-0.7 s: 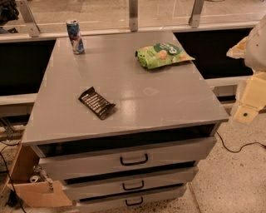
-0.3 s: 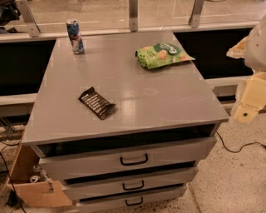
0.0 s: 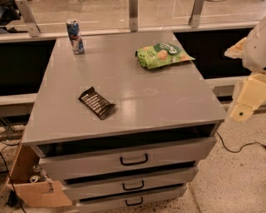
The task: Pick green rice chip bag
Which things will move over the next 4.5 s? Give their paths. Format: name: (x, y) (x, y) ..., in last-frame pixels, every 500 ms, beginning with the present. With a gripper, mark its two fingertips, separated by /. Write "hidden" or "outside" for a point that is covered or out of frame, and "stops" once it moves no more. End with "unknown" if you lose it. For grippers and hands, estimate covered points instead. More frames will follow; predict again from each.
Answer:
green rice chip bag: (163, 56) (163, 56) (163, 56) (163, 56) (163, 56) (163, 56) (162, 55) (159, 53) (154, 51) (146, 47)
robot gripper: (233, 125)/(225, 54) (209, 104)/(210, 42) (185, 88)/(190, 35) (164, 77)/(171, 34) (155, 74)/(162, 41) (151, 71)/(156, 45) (150, 67)/(154, 49) (149, 62)/(151, 51) (144, 58)/(146, 49) (140, 52)/(140, 43)

